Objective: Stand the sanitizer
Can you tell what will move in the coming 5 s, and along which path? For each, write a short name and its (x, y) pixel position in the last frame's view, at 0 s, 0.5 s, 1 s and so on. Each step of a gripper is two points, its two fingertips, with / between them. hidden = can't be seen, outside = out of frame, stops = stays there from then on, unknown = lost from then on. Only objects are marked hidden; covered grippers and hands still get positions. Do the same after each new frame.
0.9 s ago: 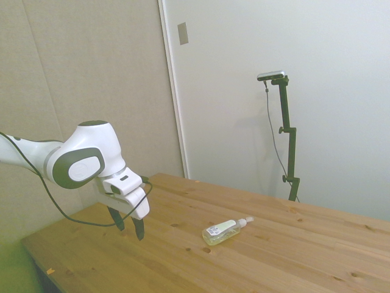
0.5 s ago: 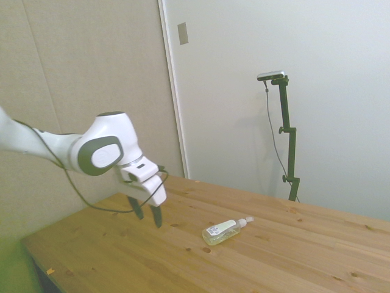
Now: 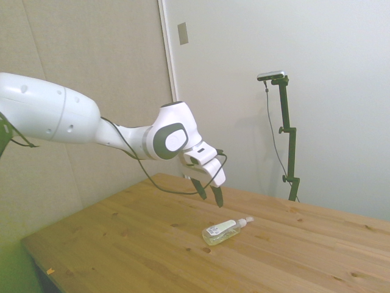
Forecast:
clear sanitizer pump bottle: (224, 231) (224, 231) (224, 231) (224, 231) (225, 229) (226, 217) (227, 206) (227, 197) (221, 201) (217, 203) (214, 203)
gripper: (220, 204)/(206, 197) (246, 214)/(232, 205) (253, 223)/(239, 213) (256, 227)/(242, 216) (252, 224)/(243, 218) (247, 218)/(246, 217) (239, 187)/(239, 187) (233, 171)/(233, 171) (220, 179)/(220, 178) (218, 180)/(218, 180) (215, 187)/(212, 183)

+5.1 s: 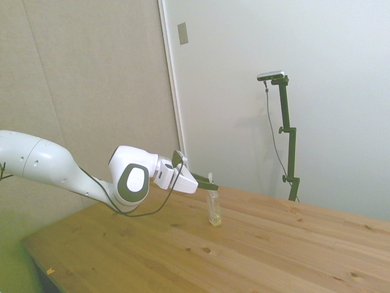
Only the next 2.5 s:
gripper: (215, 187)/(211, 183) (207, 187)/(202, 183) (196, 190)/(185, 184) (179, 197)/(165, 192) (164, 202)/(147, 198) (156, 209)/(138, 205)

